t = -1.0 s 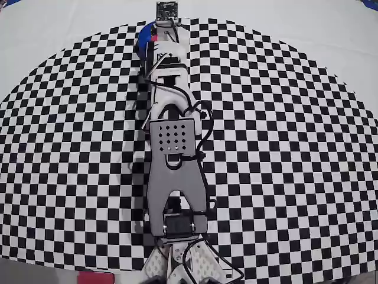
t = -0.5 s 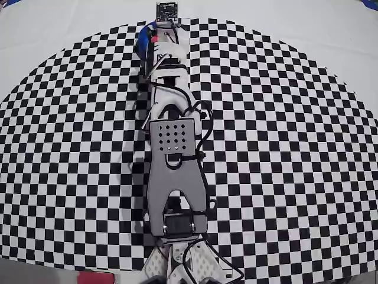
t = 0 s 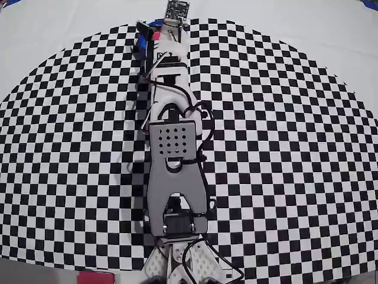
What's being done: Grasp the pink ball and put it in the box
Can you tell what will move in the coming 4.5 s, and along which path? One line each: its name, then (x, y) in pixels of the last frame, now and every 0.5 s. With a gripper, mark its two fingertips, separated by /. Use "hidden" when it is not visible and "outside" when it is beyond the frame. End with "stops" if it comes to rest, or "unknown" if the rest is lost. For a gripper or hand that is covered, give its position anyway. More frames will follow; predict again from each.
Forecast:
gripper: (174, 3)/(148, 1) outside (172, 56)/(172, 56) (177, 96)/(177, 96) (178, 122)/(178, 122) (178, 126)/(178, 126) stops

